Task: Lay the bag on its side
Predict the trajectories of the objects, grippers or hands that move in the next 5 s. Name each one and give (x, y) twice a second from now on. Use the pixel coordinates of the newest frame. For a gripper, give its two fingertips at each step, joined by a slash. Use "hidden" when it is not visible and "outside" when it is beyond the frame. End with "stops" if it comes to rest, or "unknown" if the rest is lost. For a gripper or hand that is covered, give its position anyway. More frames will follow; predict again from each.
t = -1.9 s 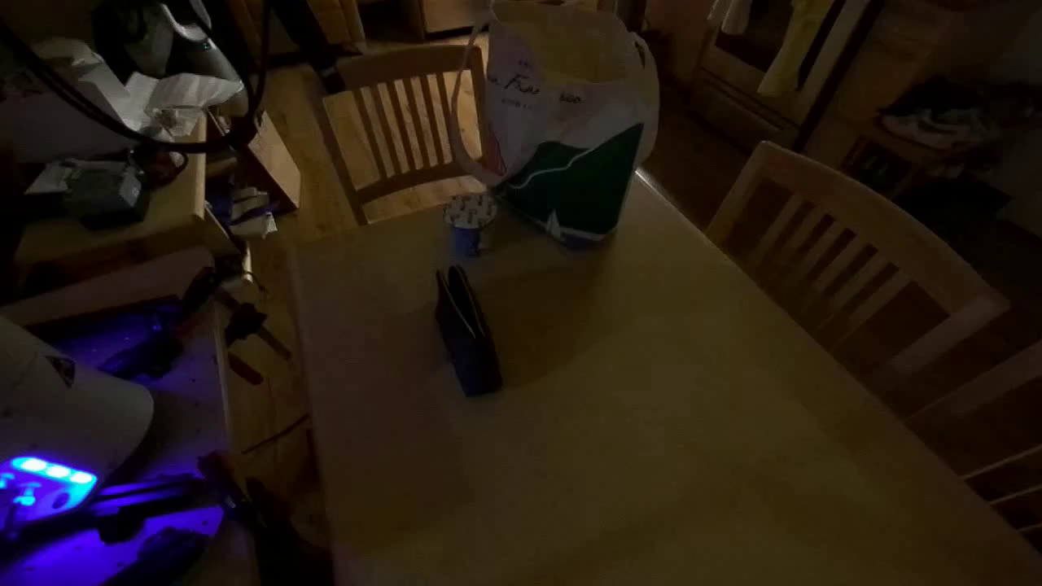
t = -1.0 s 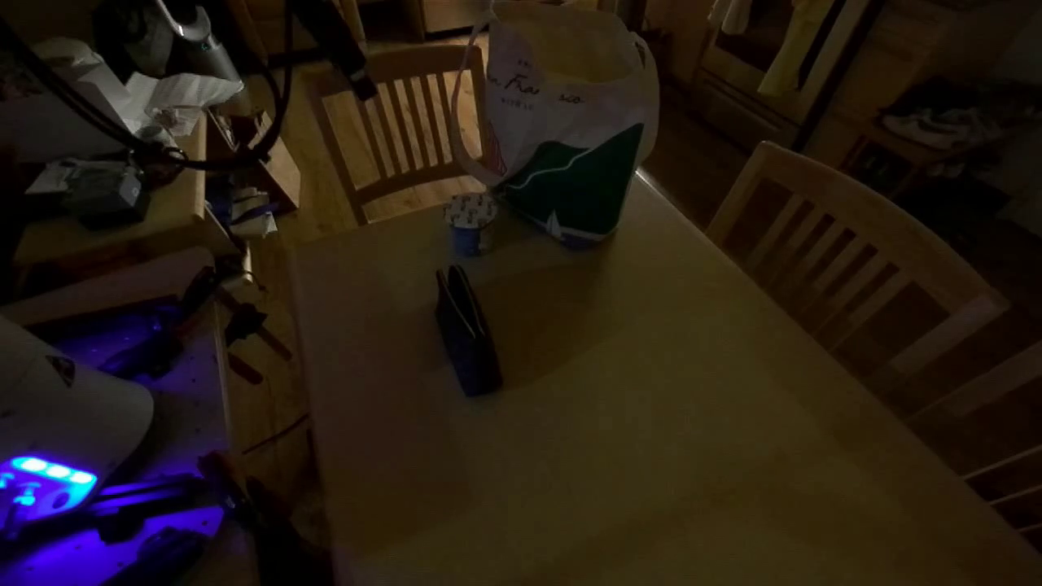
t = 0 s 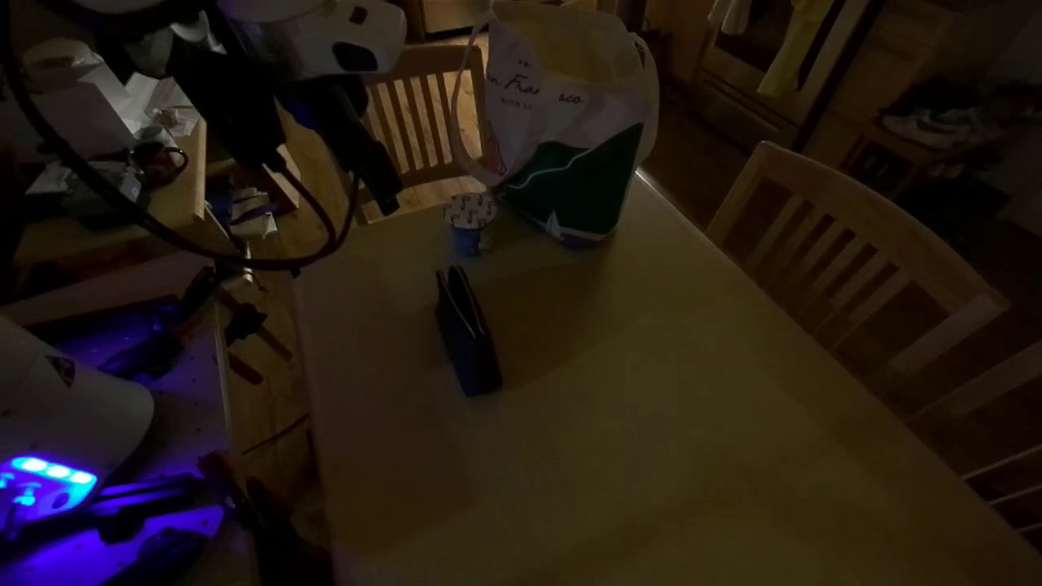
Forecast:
black robot gripper: (392, 212)/(365, 199) (375, 223)/(362, 202) (356, 238)/(376, 207) (342, 240)/(387, 211) (372, 266)/(429, 244) (411, 284)/(464, 258) (421, 295)/(473, 270) (429, 307)/(477, 281) (440, 308)/(471, 289) (458, 304)/(474, 294) (480, 303)/(492, 295)

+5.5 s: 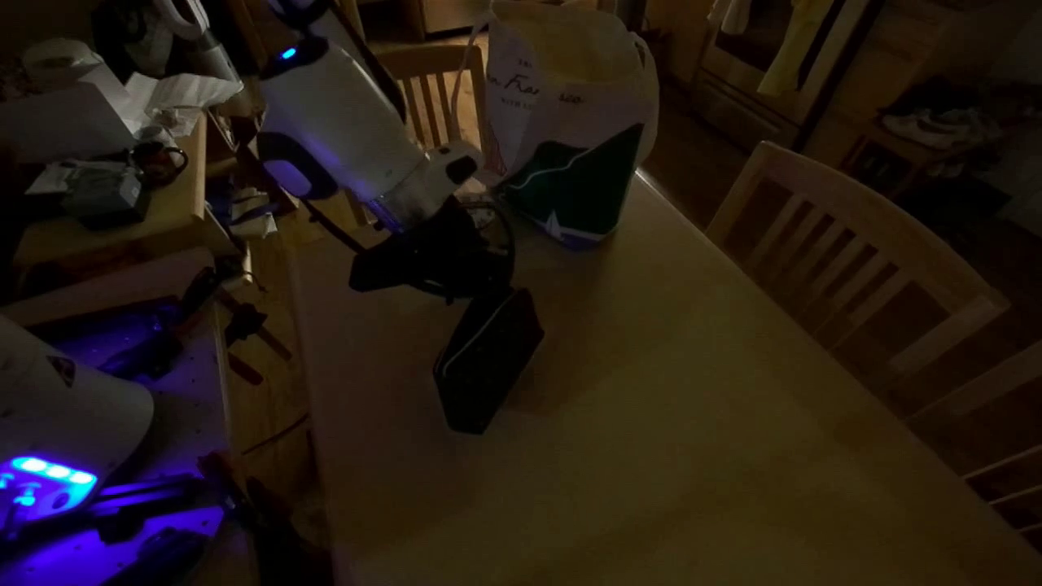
black zippered pouch: (488, 358) (468, 372) (469, 336) (461, 309) (458, 295) (456, 293) (438, 293) (414, 285) (404, 288) (415, 295) (437, 308)
black robot gripper: (500, 303)/(508, 296) (478, 321)/(488, 315) (478, 297)/(487, 290) (470, 275)/(478, 268) (462, 264)/(471, 257) (454, 266)/(462, 260) (430, 268)/(438, 262) (404, 265)/(412, 258) (393, 271)/(401, 265) (396, 281)/(404, 275) (413, 291)/(421, 283)

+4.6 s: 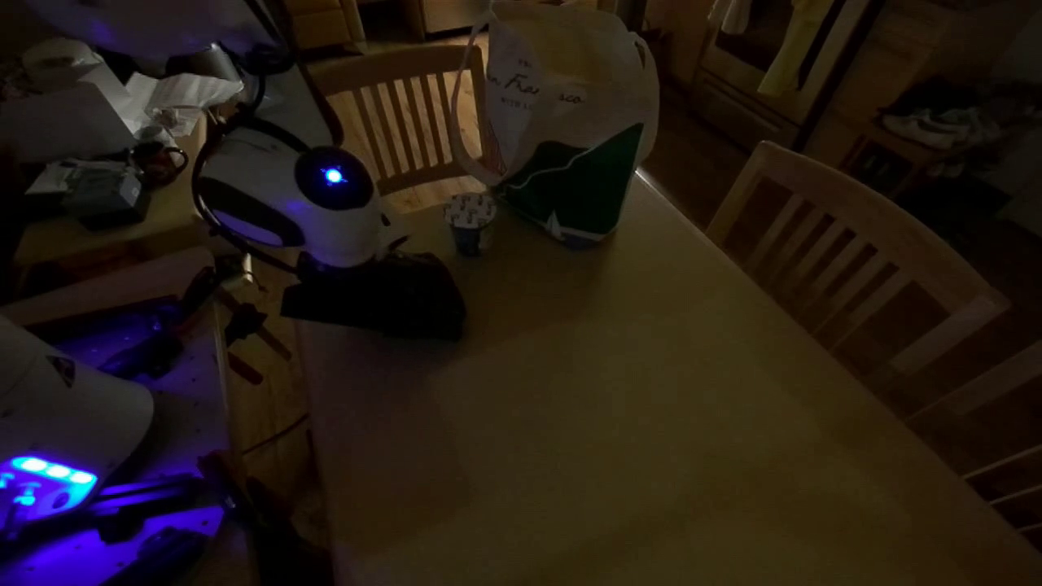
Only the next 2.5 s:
black zippered pouch: (418, 296) (441, 311) (456, 316) (447, 316) (433, 326) (431, 327)
black robot gripper: (397, 283)/(405, 277) (417, 292)/(425, 284) (424, 302)/(438, 278) (405, 308)/(424, 264) (402, 289)/(392, 251) (389, 281)/(369, 240)

